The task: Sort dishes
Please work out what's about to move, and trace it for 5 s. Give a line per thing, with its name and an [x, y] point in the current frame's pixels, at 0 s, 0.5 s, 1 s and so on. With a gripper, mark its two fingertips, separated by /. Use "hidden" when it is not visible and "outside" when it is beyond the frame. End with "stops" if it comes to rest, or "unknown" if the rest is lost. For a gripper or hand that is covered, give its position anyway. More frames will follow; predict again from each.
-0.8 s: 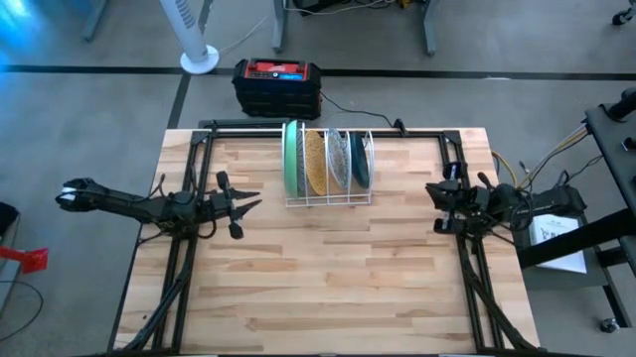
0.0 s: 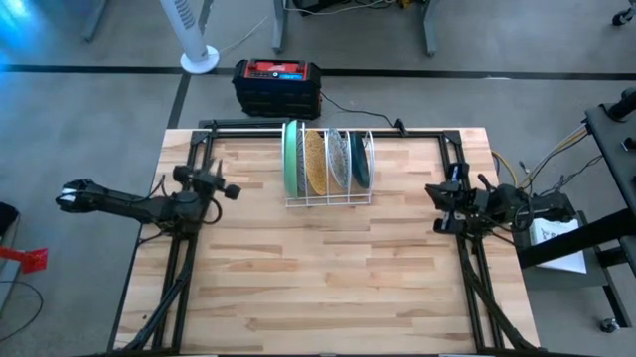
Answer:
robot's left gripper: [217, 158]/[222, 159] [183, 146]/[188, 146] [190, 135]/[195, 136] stops

